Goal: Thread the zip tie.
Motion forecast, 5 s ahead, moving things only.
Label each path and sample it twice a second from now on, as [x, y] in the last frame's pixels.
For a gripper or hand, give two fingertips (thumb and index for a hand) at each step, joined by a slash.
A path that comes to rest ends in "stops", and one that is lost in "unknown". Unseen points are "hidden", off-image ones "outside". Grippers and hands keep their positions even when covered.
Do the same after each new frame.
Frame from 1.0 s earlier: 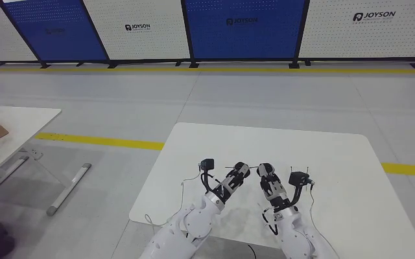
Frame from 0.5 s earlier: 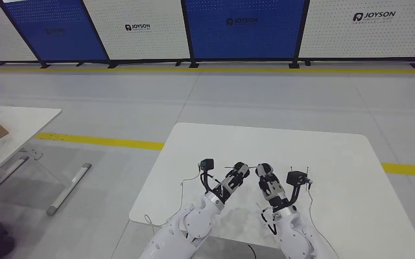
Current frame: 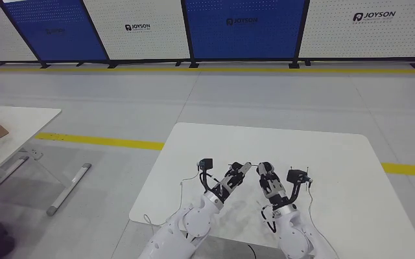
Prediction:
robot's left gripper: [241, 165]/[251, 163] [245, 162]/[245, 162] [246, 162]/[247, 162] [244, 162]/[245, 162] [243, 159]/[243, 159] [242, 159]/[242, 159] [242, 161]/[243, 161] [244, 160]/[244, 160] [243, 159]/[243, 159] [245, 160]/[245, 160] [248, 161]/[248, 161]
robot's right gripper: [259, 163]/[259, 163] [261, 162]/[262, 162] [259, 162]/[259, 162] [254, 162]/[265, 163] [262, 168]/[283, 171] [266, 166]/[290, 169] [259, 170]/[288, 168] [254, 174]/[281, 165] [250, 171]/[277, 163] [249, 167]/[266, 162] [247, 168]/[263, 162]

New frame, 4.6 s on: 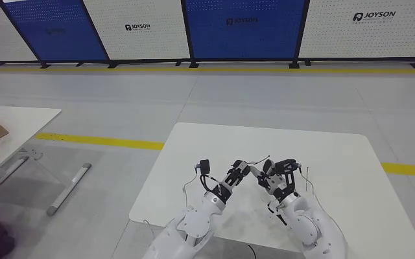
robot's right gripper: [248, 168]/[265, 163] [248, 167]/[262, 162] [250, 164]/[259, 161] [254, 162]/[254, 162] [252, 165]/[253, 165] [251, 165]/[257, 164] [252, 164]/[260, 162] [255, 163]/[256, 163] [252, 165]/[252, 165] [250, 167]/[251, 167] [250, 168]/[250, 168]

